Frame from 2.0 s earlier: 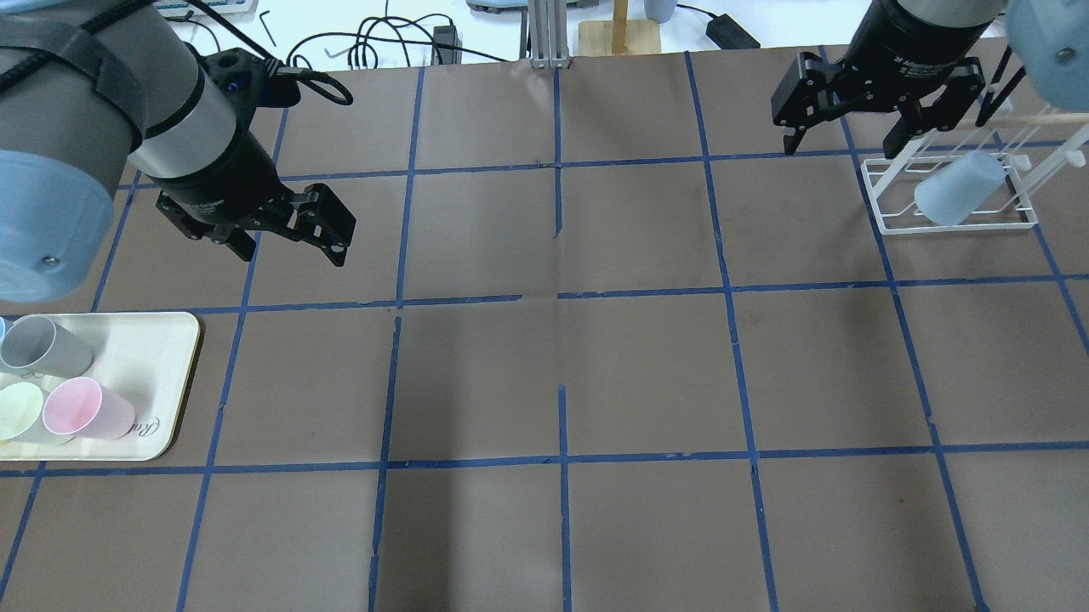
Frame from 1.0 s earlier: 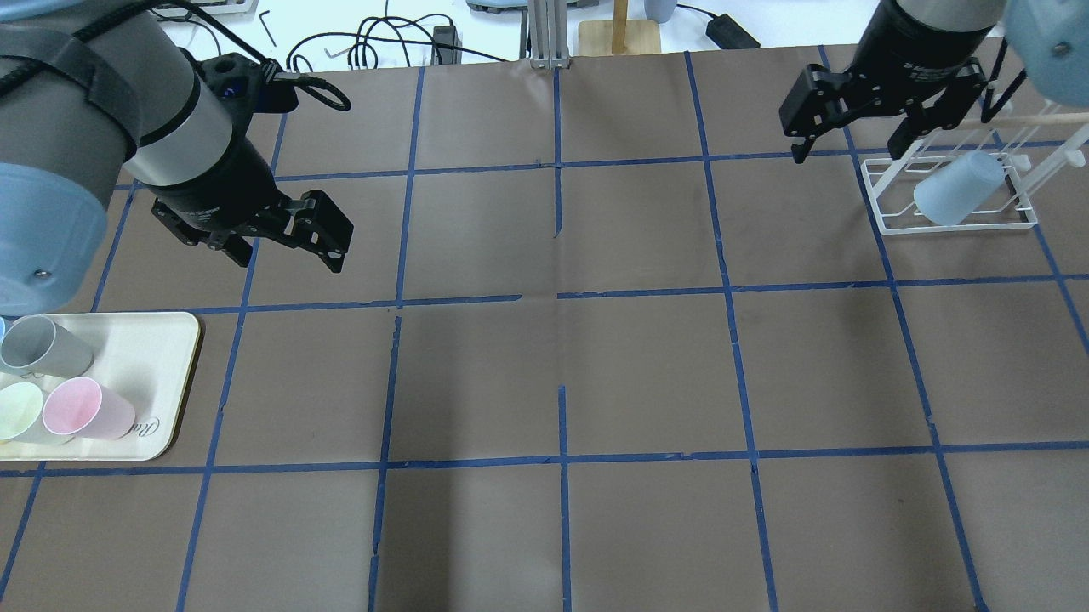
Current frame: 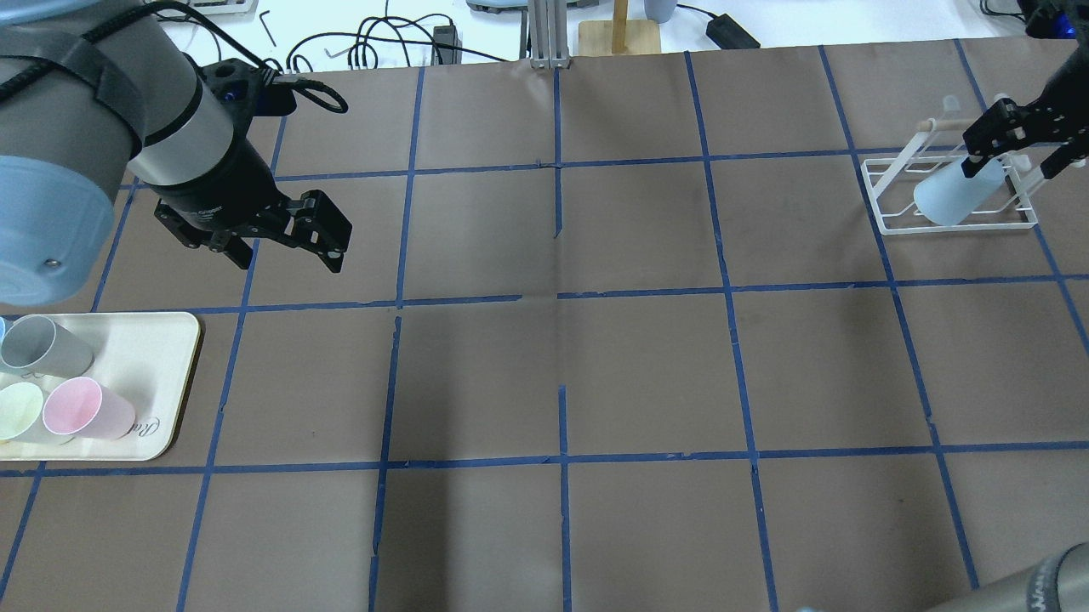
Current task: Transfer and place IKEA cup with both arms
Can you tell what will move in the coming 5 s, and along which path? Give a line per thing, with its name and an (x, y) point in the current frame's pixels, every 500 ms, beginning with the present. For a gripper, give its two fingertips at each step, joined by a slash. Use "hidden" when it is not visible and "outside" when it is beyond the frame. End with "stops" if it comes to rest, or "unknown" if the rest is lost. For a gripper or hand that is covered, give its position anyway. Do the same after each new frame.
light blue cup: (958, 187) (958, 187) (958, 187) (958, 187) (971, 184) (986, 181) (1000, 177) (932, 152) (850, 122) (764, 97) (636, 124)
robot's left gripper: (253, 262)/(335, 265) (286, 254)/(365, 250) (380, 227)/(439, 189) (442, 201)/(459, 131) (471, 203)/(466, 128) (477, 202)/(470, 123) (479, 186)/(468, 110) (483, 184)/(464, 109) (488, 203)/(478, 130) (487, 199)/(478, 126) (490, 192)/(479, 117)
robot's right gripper: (967, 169)/(1041, 170) (965, 173)/(1033, 178) (954, 177)/(1021, 183) (943, 177)/(1006, 184) (946, 176)/(999, 182) (951, 175)/(997, 180) (979, 166)/(1030, 170) (1018, 145)/(1076, 146) (918, 117)/(969, 124) (753, 80)/(789, 98) (637, 116)/(665, 121)

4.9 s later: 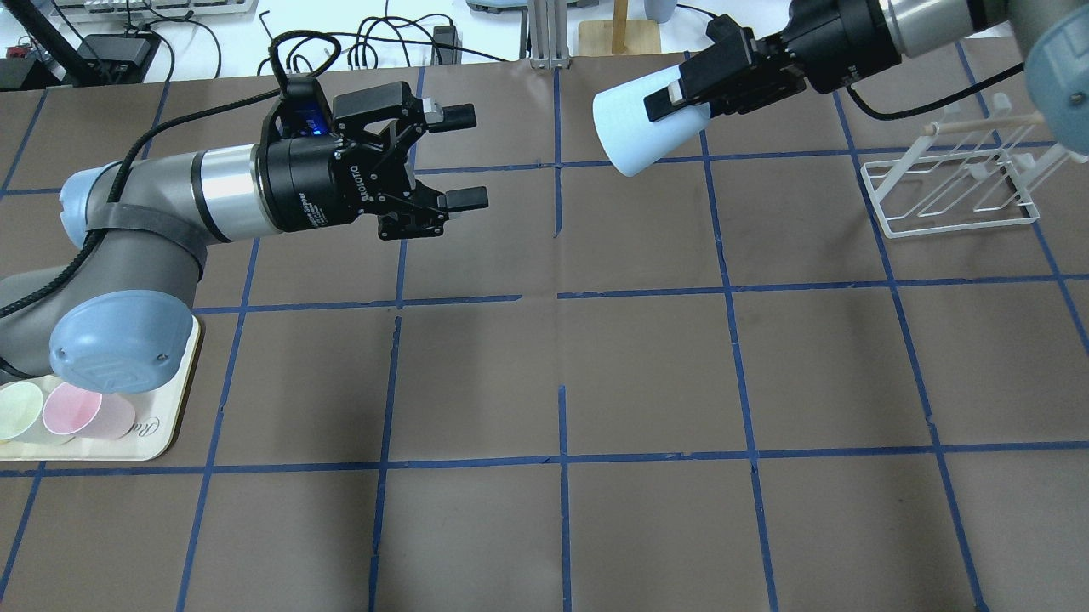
light blue cup: (648, 121) (594, 139) (532, 173) (521, 170) (531, 193) (529, 197) (524, 185) (518, 182) (490, 188) (463, 194) (419, 205)
robot's left gripper: (489, 193)/(478, 119) (493, 179)/(475, 101) (499, 170)/(477, 89) (514, 176)/(494, 98) (535, 181)/(520, 108) (538, 165)/(529, 119) (531, 162)/(521, 114) (529, 146)/(525, 128) (499, 122)/(498, 118) (491, 160)/(491, 157) (424, 170)/(425, 167)
robot's right gripper: (649, 110)/(679, 117) (597, 134)/(621, 134) (541, 171)/(565, 167) (530, 168)/(553, 165) (531, 167)/(561, 164) (533, 163)/(567, 164) (553, 164)/(587, 165) (592, 178)/(630, 174) (640, 187)/(682, 178) (773, 187)/(835, 168) (799, 159)/(881, 152)

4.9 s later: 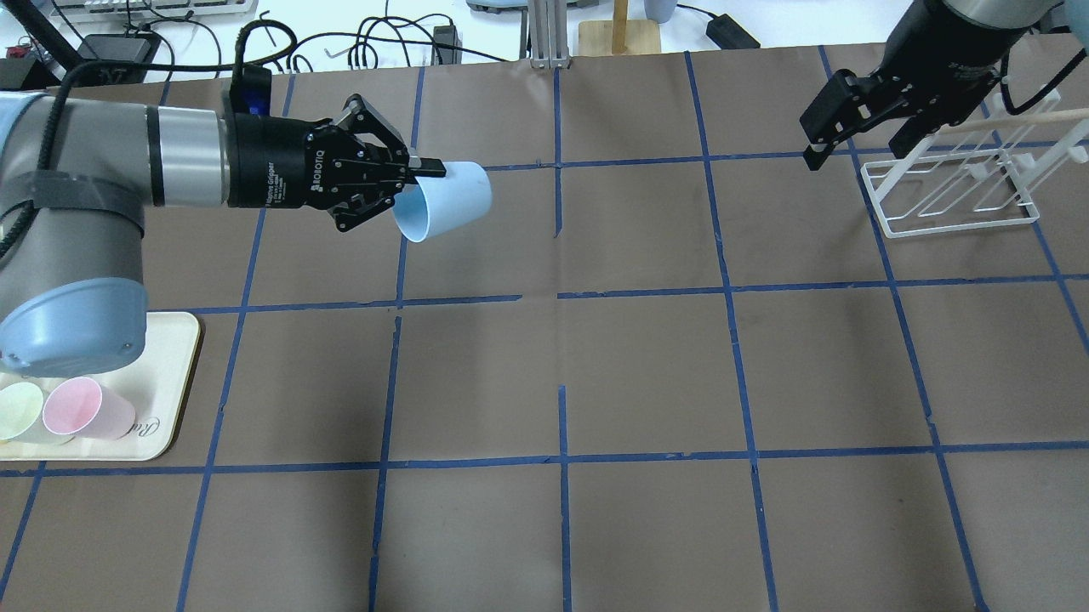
light blue cup: (442, 199) (342, 223) (198, 279) (93, 305) (86, 309) (89, 318) (94, 330) (101, 338) (111, 343) stops
robot's left gripper: (443, 174)/(444, 171) (359, 195)/(361, 192) (216, 268)/(219, 267) (114, 305)/(117, 305) (108, 312)/(111, 312) (106, 320)/(109, 321) (109, 331)/(111, 332) (116, 341)/(119, 341) (104, 333)/(133, 343) (87, 296)/(143, 309) (144, 240)/(213, 247)
robot's right gripper: (811, 164)/(889, 153) (753, 158)/(839, 159) (780, 157)/(871, 156) (772, 156)/(862, 156) (753, 195)/(839, 194) (750, 176)/(835, 175) (772, 189)/(862, 186) (776, 195)/(869, 190) (769, 185)/(864, 179) (750, 175)/(842, 171) (750, 179)/(842, 175)

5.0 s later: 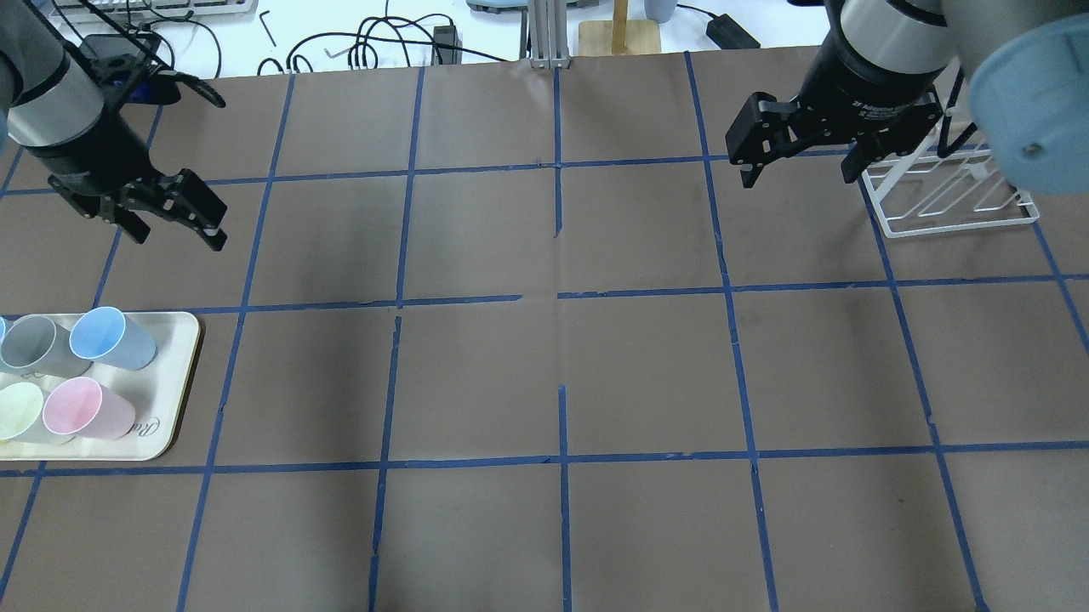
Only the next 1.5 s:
robot's left gripper: (148, 239)/(218, 246) (228, 259)/(307, 267) (234, 284)/(317, 290) (223, 286)/(308, 292)

